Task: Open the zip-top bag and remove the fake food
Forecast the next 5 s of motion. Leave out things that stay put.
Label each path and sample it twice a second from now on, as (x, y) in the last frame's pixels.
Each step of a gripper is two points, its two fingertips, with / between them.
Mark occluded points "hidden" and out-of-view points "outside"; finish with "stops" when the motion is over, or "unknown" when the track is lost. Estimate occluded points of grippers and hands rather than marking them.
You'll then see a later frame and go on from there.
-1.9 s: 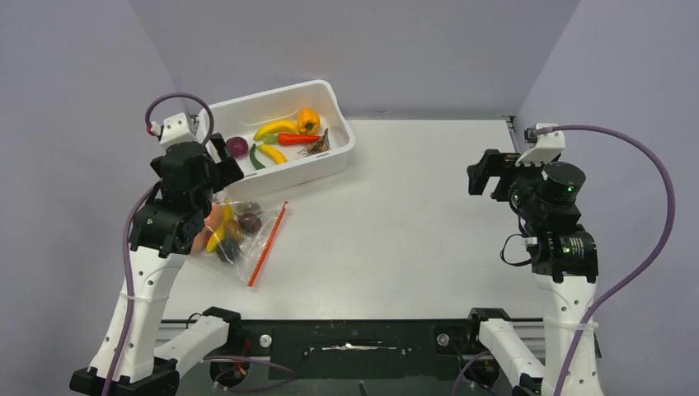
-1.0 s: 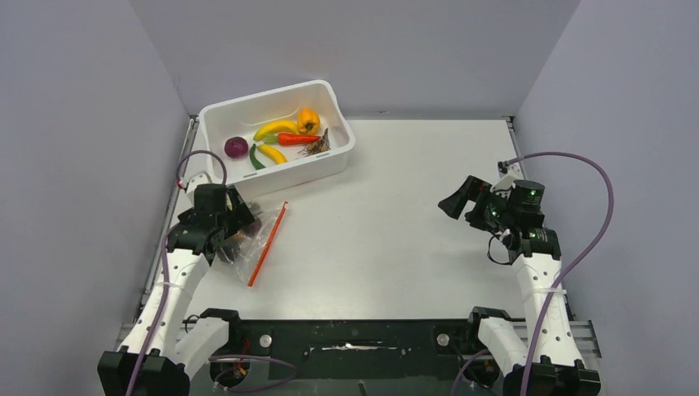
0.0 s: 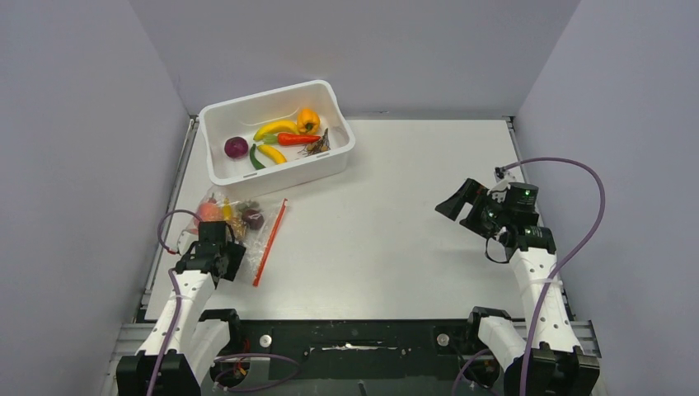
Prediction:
clear zip-top bag with red zipper: (237, 232) (248, 233) (296, 249) (331, 250) (337, 251) (343, 249) (356, 246) (367, 247) (378, 247) (390, 242) (404, 235)
white plastic bin of fake vegetables: (277, 139) (277, 139) (277, 139) (277, 139) (277, 139) (277, 139) (277, 139) (277, 142) (285, 172) (290, 187) (289, 186)
brown oval fake fruit: (237, 229) (240, 226) hidden hidden hidden (346, 248) (359, 244) (369, 245) (379, 243) (392, 242) (403, 240)
robot's left gripper: (237, 265)/(241, 255) (263, 259)/(263, 259) (326, 267)/(326, 267) (364, 259)/(364, 259) (361, 259)/(361, 259) (342, 253)/(351, 252) (273, 168)/(294, 165) (250, 173)/(271, 166) (278, 204)/(296, 197) (290, 205)/(308, 199) (356, 232)/(373, 238)
robot's right gripper: (438, 208)/(460, 220) (439, 213)/(461, 225) (419, 220)/(435, 233) (390, 235)/(404, 247) (366, 236)/(370, 240) (372, 236)/(372, 236) (390, 236)/(390, 236) (400, 238)/(400, 238) (413, 235)/(413, 235) (408, 222)/(408, 222) (413, 222)/(413, 222)

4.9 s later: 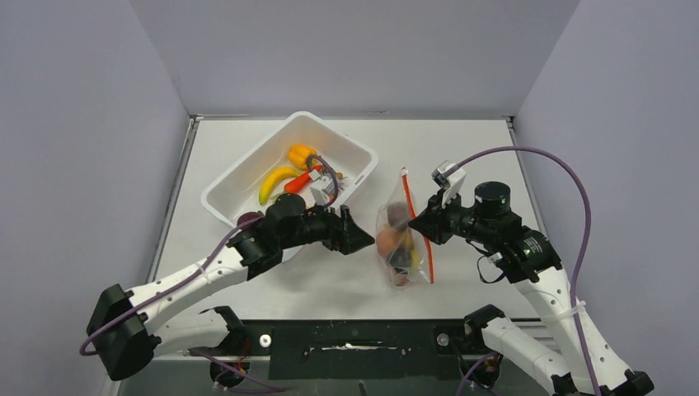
clear zip-top bag with red zipper: (404, 233) (402, 248) (388, 259) (385, 272) (384, 281) (381, 277) stops
white plastic bin of fake vegetables: (291, 188) (280, 177) stops
brown oval fake fruit: (403, 237) (400, 253) (385, 264) (380, 274) (378, 281) (376, 276) (370, 269) stops
robot's left gripper: (358, 230)/(373, 238) (316, 210)/(337, 210) (324, 213)/(337, 227) (346, 225)/(351, 248) (358, 229)/(356, 245) (352, 234)/(352, 234) (344, 235)/(344, 235) (344, 238)/(344, 238) (343, 239)/(344, 247) (343, 245)/(343, 245) (343, 245)/(343, 245)
robot's right gripper: (411, 221)/(411, 221) (405, 235)/(405, 235) (393, 245)/(393, 245) (387, 258)/(387, 258) (384, 267)/(384, 267) (385, 258)/(386, 255) (372, 242)/(378, 221) (350, 233)/(353, 227) (354, 235)/(354, 235) (350, 240)/(354, 228) (338, 244)/(343, 225)

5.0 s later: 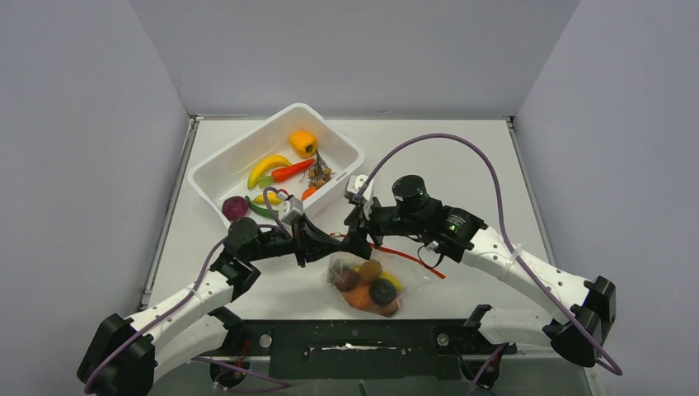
clear zip-top bag with red zipper: (378, 275) (378, 275) (377, 275) (375, 274) (374, 273) (374, 272) (373, 273) (367, 272) (355, 267) (337, 260) (330, 255)
brown oval fake fruit: (370, 270) (369, 270) (369, 270) (366, 270) (364, 270) (364, 270) (363, 270) (360, 268) (351, 262) (334, 254) (327, 248)
robot's left gripper: (343, 245)/(343, 245) (343, 245)/(343, 245) (345, 240)/(345, 243) (346, 242)/(346, 242) (344, 242)/(344, 242) (344, 242)/(344, 242) (344, 242)/(344, 242) (337, 240)/(337, 240) (326, 229)/(326, 229) (305, 219)/(305, 219) (292, 216)/(292, 216)
robot's right gripper: (338, 245)/(343, 225) (335, 233)/(336, 227) (337, 233)/(337, 231) (341, 234)/(342, 232) (341, 240)/(344, 231) (340, 243)/(344, 232) (341, 240)/(342, 237) (358, 247)/(359, 244) (369, 252)/(370, 250) (378, 254)/(379, 252) (385, 248)/(387, 246)

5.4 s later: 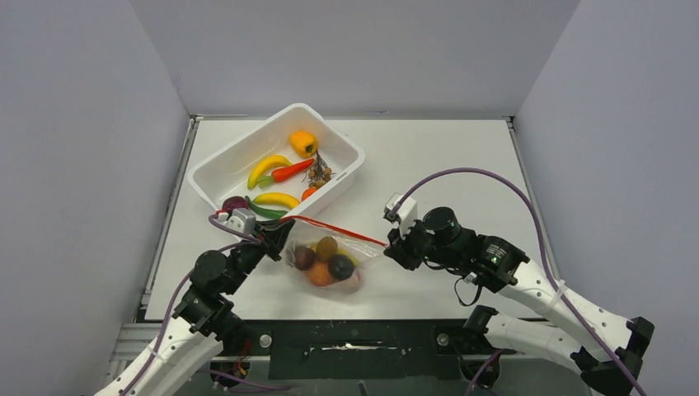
robot's left gripper: (293, 217)/(293, 217) (305, 221)/(305, 221) (311, 224)/(311, 224) (311, 225)/(311, 225) (311, 225)/(311, 225) (311, 225)/(311, 225) (310, 224)/(311, 225) (304, 214)/(311, 216) (331, 242)/(337, 238) (335, 248)/(340, 241) (343, 237)/(343, 236)
robot's right gripper: (387, 249)/(389, 247) (392, 250)/(405, 234) (377, 232)/(393, 220) (363, 241)/(376, 229) (357, 240)/(369, 229) (356, 238)/(362, 233) (355, 235)/(356, 235) (356, 228)/(356, 228) stops

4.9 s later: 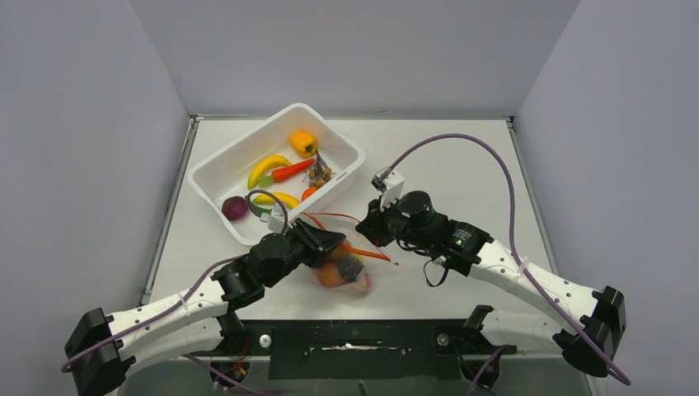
clear zip-top bag with red zipper: (343, 254) (344, 254) (373, 236) (400, 228) (404, 233) (398, 234) (397, 236) (396, 239) (394, 245) stops
brown oval fake fruit: (337, 251) (339, 251) (372, 233) (404, 224) (403, 232) (383, 240) (382, 242) (382, 245) (380, 249) stops
robot's left gripper: (342, 237)/(344, 235) (344, 238)/(344, 238) (353, 239)/(353, 239) (410, 200)/(410, 200) (358, 229)/(360, 228) (335, 224)/(341, 221) (352, 212)/(362, 211) (372, 229)/(383, 233) (364, 248)/(376, 252) (362, 252)/(376, 257) (362, 251)/(376, 260)
robot's right gripper: (358, 227)/(358, 226) (354, 227)/(359, 223) (371, 214)/(371, 214) (448, 186)/(448, 186) (406, 217)/(406, 217) (382, 212)/(382, 212) (382, 214)/(383, 214) (381, 217)/(382, 217) (381, 216)/(389, 215) (409, 214)/(428, 216) (419, 230)/(439, 235)

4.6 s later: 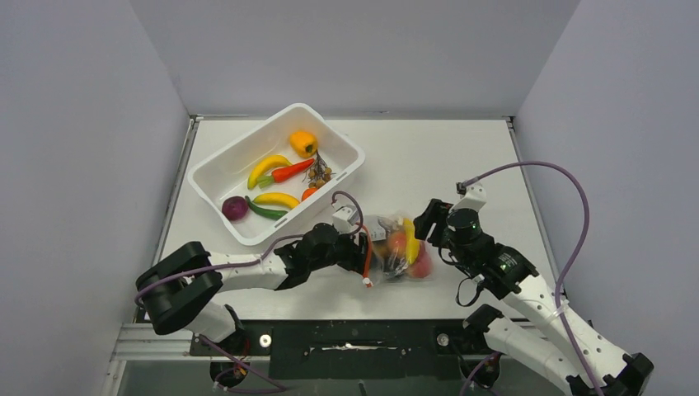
brown oval fake fruit: (379, 251) (378, 252) (379, 251) (379, 251) (378, 256) (370, 264) (370, 264) (367, 262) (361, 260) (356, 256) (351, 253)
robot's left gripper: (365, 251)/(379, 258) (362, 252)/(376, 261) (365, 251)/(378, 259) (368, 255)/(378, 261) (368, 257)/(376, 263) (357, 266)/(365, 273) (363, 264)/(371, 272) (354, 266)/(362, 272) (351, 262)/(359, 267) (346, 261)/(354, 266) (344, 259)/(352, 264)
robot's right gripper: (417, 221)/(437, 224) (416, 231)/(440, 237) (414, 229)/(441, 237) (411, 236)/(440, 244) (410, 240)/(439, 247) (408, 242)/(437, 249) (405, 243)/(434, 249) (390, 231)/(413, 231) (362, 247)/(376, 243) (359, 251)/(369, 248) (354, 251)/(364, 247)

